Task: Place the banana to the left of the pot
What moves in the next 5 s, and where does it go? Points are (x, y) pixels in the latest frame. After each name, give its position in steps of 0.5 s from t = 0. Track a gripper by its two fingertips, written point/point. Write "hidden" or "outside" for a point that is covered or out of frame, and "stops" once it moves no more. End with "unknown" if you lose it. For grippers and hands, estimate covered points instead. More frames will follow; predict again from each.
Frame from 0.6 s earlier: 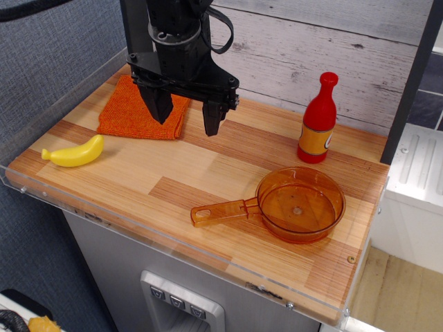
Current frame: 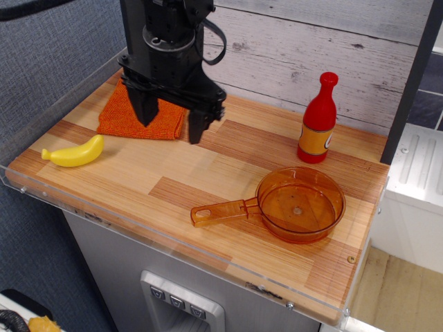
yellow toy banana: (74, 154) (74, 154) (74, 154) (73, 153) (72, 151) (72, 149) (80, 151) (125, 132) (184, 140) (233, 148) (239, 155)
black robot gripper: (146, 125)/(195, 143) (114, 125)/(151, 146) (82, 126)/(107, 148) (71, 131)/(88, 152) (73, 140)/(86, 156) (76, 148)/(85, 160) (84, 149)/(93, 162) (128, 131)/(137, 144) (186, 139)/(195, 152) (232, 147)/(242, 161) (237, 155)/(248, 169)

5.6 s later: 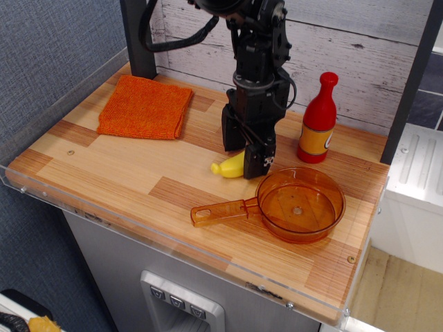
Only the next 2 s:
black robot gripper: (232, 150)/(255, 177) (226, 145)/(249, 174) (210, 125)/(235, 156) (164, 105)/(192, 135) (114, 95)/(147, 121)

